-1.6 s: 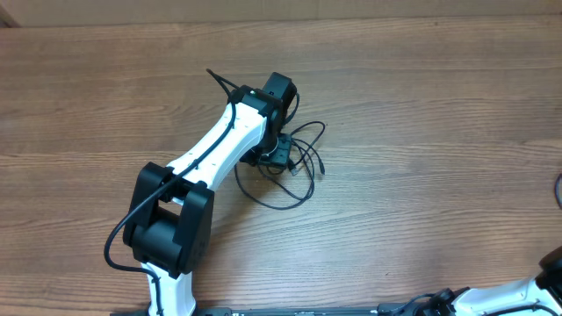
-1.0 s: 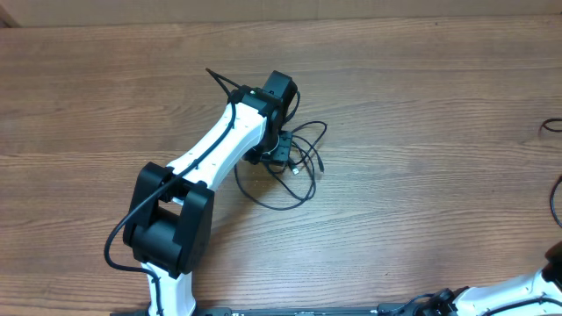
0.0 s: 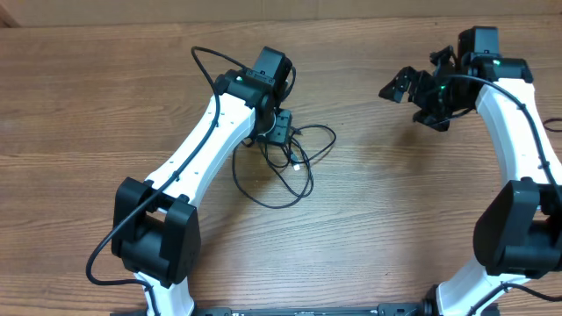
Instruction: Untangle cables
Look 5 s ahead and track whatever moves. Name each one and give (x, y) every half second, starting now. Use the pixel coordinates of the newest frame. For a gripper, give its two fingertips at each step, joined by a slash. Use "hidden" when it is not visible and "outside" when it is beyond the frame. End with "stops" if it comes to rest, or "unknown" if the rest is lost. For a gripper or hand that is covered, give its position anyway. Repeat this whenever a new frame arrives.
black cable with slim silver plug: (283, 165) (282, 165) (281, 165) (273, 163) (259, 161) (246, 158) (240, 155) (230, 143) (229, 120) (200, 122) (184, 139)
black cable with wide USB plug: (290, 167) (289, 167) (288, 167) (280, 168) (266, 169) (253, 171) (248, 171) (238, 168) (266, 149) (336, 127) (396, 115)
robot's left gripper: (257, 132)/(280, 136) (248, 138)/(266, 134) (254, 149)/(255, 149) (254, 143)/(255, 143) (253, 124)/(254, 124) (236, 107)/(236, 107) (222, 102)/(222, 102) (222, 86)/(223, 86) (230, 73)/(231, 73) (127, 105)/(127, 105) (53, 131)/(53, 131)
robot's right gripper: (383, 95)/(413, 116) (383, 105)/(414, 124) (382, 107)/(415, 125) (376, 118)/(407, 138) (314, 136)/(343, 154) (258, 151)/(288, 159) (255, 153)/(287, 160) (254, 150)/(284, 152) (275, 148)/(275, 148) (425, 19)/(425, 19) (538, 7)/(538, 7)

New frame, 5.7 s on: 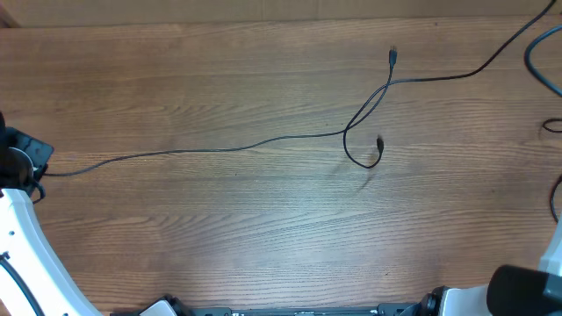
black cable with slim silver plug: (211, 140) (242, 144) (273, 148) (285, 149) (285, 149) (287, 147) (295, 137) (303, 133) stops
black cable with wide USB plug: (430, 92) (420, 109) (410, 127) (405, 133) (402, 132) (394, 119) (387, 92) stops
robot's left gripper: (29, 169)/(29, 169) (148, 102)/(176, 96) (203, 126)/(230, 123) (241, 151)/(264, 147) (246, 159)/(268, 154) (262, 171)/(263, 171) (259, 176)/(259, 176) (266, 172)/(267, 172) (291, 159)/(292, 159) (289, 161)/(297, 160) (269, 158)/(273, 158)
robot's right gripper: outside outside (421, 54)/(457, 78) (362, 107)/(387, 127) (337, 130)/(359, 146) (326, 117)/(326, 117) (391, 18)/(391, 18) (416, 42)/(416, 42) (396, 91)/(427, 109) (382, 103)/(413, 124) (396, 110)/(418, 131)

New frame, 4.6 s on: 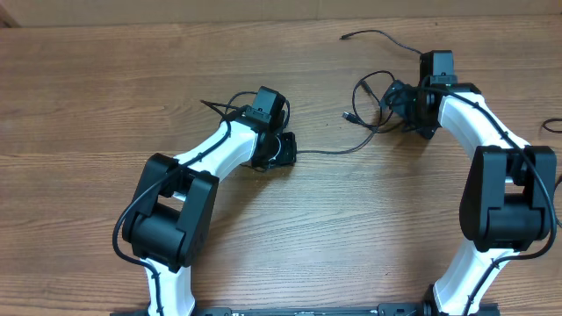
black cable with slim silver plug: (303, 133) (303, 133) (306, 135) (307, 135) (306, 137) (293, 148) (268, 166) (269, 175) (276, 177) stops
black cable with wide USB plug: (386, 88) (388, 88) (390, 89) (392, 90) (392, 91) (410, 88) (457, 74) (484, 67) (491, 71) stops
robot's left gripper: (284, 161)/(292, 159) (268, 158)/(272, 157) (274, 156)/(285, 155) (263, 163)/(295, 141) (264, 163)/(283, 144) (258, 169)/(258, 169) (197, 185)/(197, 185) (216, 184)/(216, 184) (230, 182)/(235, 180) (235, 180)/(236, 179) (240, 144)/(240, 144)
robot's right gripper: (386, 101)/(415, 123) (398, 116)/(415, 131) (411, 124)/(411, 124) (412, 129)/(412, 129) (412, 132)/(412, 132) (412, 136)/(412, 136) (485, 53)/(485, 54) (559, 15)/(560, 16) (499, 58)/(532, 84) (475, 46)/(517, 78) (429, 107)/(483, 127)

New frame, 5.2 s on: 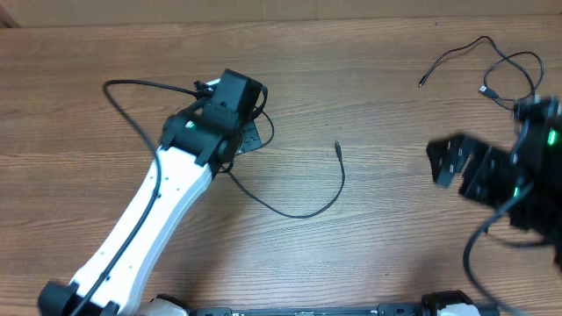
black cable with slim silver plug: (279, 174) (279, 174) (279, 174) (279, 174) (279, 174) (279, 174) (279, 174) (279, 174) (283, 172) (299, 167) (328, 167)
robot's left gripper: (232, 135)/(233, 135) (214, 139)/(225, 135) (207, 146)/(227, 140) (187, 150)/(237, 140) (191, 150)/(240, 143) (210, 153)/(256, 145) (217, 173)/(248, 146) (223, 180)/(243, 149) (234, 166)/(235, 166) (265, 142)/(265, 142) (305, 157)/(323, 157)
robot's right gripper: (431, 154)/(484, 173) (387, 217)/(426, 230) (383, 225)/(422, 239) stops

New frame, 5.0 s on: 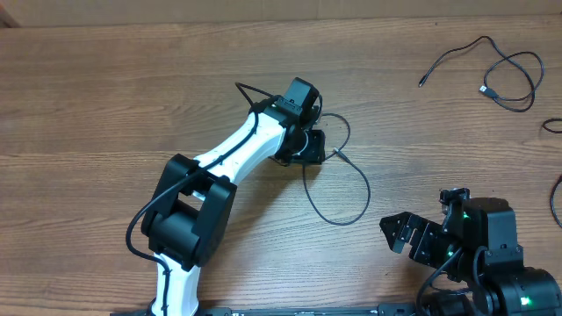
black cable with slim silver plug: (328, 167) (325, 165) (325, 165) (325, 165) (325, 165) (325, 165) (325, 165) (325, 165) (334, 158) (355, 142) (374, 127)
robot's left gripper: (305, 157)/(323, 157) (246, 131)/(288, 130) (205, 125)/(256, 118) (198, 191)/(242, 175) (199, 196)/(242, 179) stops
robot's right gripper: (383, 224)/(421, 238) (383, 224)/(421, 238) (383, 224)/(421, 238) (383, 212)/(420, 225) (372, 172)/(406, 183) (324, 150)/(359, 143) (299, 165)/(323, 144) (296, 171)/(313, 153) (303, 162)/(303, 162) (367, 106)/(367, 106) (360, 99)/(364, 96)

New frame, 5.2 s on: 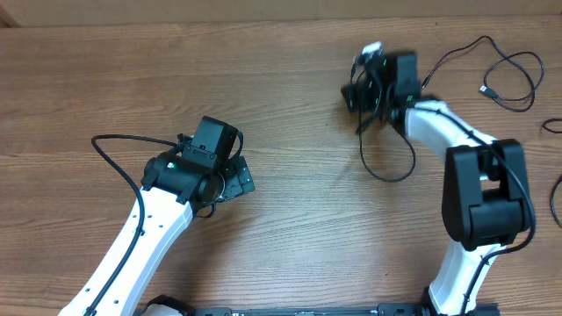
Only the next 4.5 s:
black cable with slim silver plug: (382, 121) (382, 120) (382, 118) (382, 118) (382, 118) (383, 116) (387, 108) (390, 101) stops
robot's right gripper: (346, 88)/(377, 76) (429, 48)/(435, 49) (417, 68)/(421, 69) (464, 91)/(481, 96) (387, 88)/(427, 93) (381, 135)/(408, 133) (397, 113)/(398, 113) (421, 32)/(430, 32) (379, 31)/(427, 29) (369, 85)/(416, 86)

